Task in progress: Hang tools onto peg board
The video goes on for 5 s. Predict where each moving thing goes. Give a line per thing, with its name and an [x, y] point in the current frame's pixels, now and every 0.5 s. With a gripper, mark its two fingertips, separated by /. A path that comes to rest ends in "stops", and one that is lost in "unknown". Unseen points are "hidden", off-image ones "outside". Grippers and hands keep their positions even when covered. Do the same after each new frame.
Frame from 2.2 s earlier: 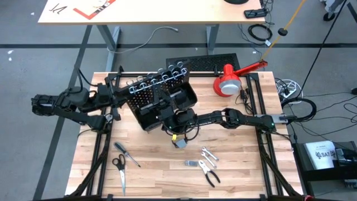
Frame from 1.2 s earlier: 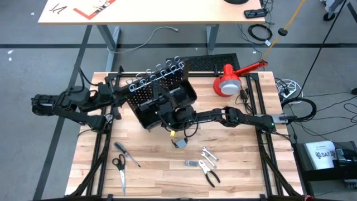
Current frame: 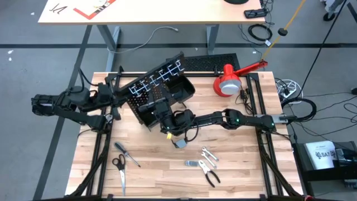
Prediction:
black pegboard with bins: [157, 91] [158, 92] [159, 97] [161, 109] [161, 110] [161, 111] stops
metal multi-ring tool holder: [157, 79] [156, 80] [158, 87] [161, 102] [160, 104] [159, 107] [158, 112] [156, 116] [156, 119] stops
robot's left gripper: [135, 92]/[135, 95] [135, 93]/[136, 95] [136, 97]/[136, 100] [136, 107]/[136, 110] [136, 111]/[135, 114] stops
robot's right gripper: [149, 82]/[156, 79] [150, 85]/[156, 83] [144, 109]/[150, 105] [145, 113]/[151, 109] [141, 113]/[145, 109] [143, 113]/[144, 113] [139, 118]/[142, 115] [134, 126]/[139, 120] [138, 123]/[144, 118] [136, 137]/[140, 132] [143, 127]/[148, 121]

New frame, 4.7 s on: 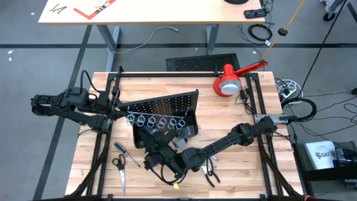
black pegboard with bins: [161, 113] [162, 112] [161, 109] [159, 109] [157, 108] [156, 108] stops
metal multi-ring tool holder: [156, 120] [157, 118] [157, 116] [155, 114] [153, 112] [153, 111] [152, 110] stops
robot's right gripper: [140, 132]/[144, 127] [144, 127]/[150, 121] [145, 131]/[150, 125] [145, 125]/[150, 120] [147, 117]/[149, 114] [146, 111]/[146, 111] [145, 111]/[145, 111] [144, 109]/[144, 109] [143, 108]/[143, 108] [143, 107]/[143, 107] [142, 102]/[142, 100]

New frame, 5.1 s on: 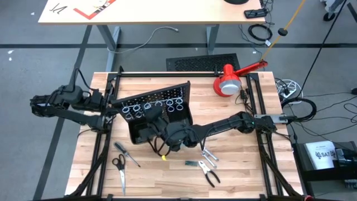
metal multi-ring tool holder: [153, 108] [153, 110] [153, 113] stops
robot's right gripper: [143, 102]/[142, 99] [144, 106]/[145, 103] [147, 113]/[150, 108] [150, 116]/[155, 112] [156, 121]/[162, 118] [161, 129]/[167, 126] [162, 123]/[167, 121] [161, 123]/[166, 121] [160, 128]/[164, 126] [154, 125]/[160, 121] [154, 120]/[161, 116]

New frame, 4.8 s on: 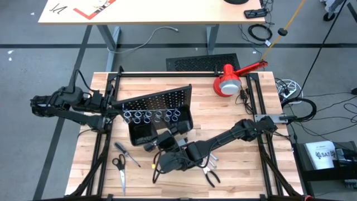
metal multi-ring tool holder: [152, 115] [151, 114] [150, 115] [149, 115] [150, 113] [151, 106] [151, 110] [151, 107] stops
robot's right gripper: [153, 122]/[161, 117] [157, 118]/[159, 117] [158, 117]/[158, 117] [155, 118]/[155, 118] [159, 112]/[159, 112] [160, 109]/[160, 109] [159, 114]/[159, 113] [160, 108]/[160, 108] stops

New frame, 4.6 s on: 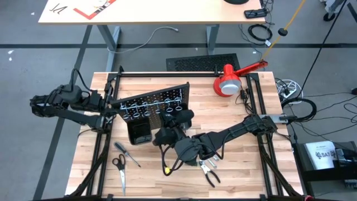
robot's right gripper: [159, 108]/[159, 108] [159, 109]/[159, 109] [159, 110]/[159, 110] [159, 112]/[159, 112] [157, 113]/[157, 113] [157, 116]/[157, 116] [157, 115]/[157, 115] [155, 114]/[155, 114] [153, 116]/[153, 116] [152, 115]/[152, 115] [152, 111]/[152, 111]

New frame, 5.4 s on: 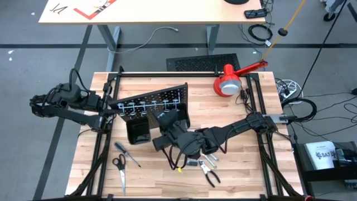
robot's right gripper: [152, 108]/[152, 108] [153, 104]/[153, 104] [152, 99]/[152, 99] [152, 99]/[152, 99] [153, 103]/[153, 103] [157, 102]/[159, 99] [155, 110]/[162, 101] [157, 114]/[164, 105] [158, 113]/[161, 107] [166, 122]/[169, 116] [167, 131]/[172, 126]

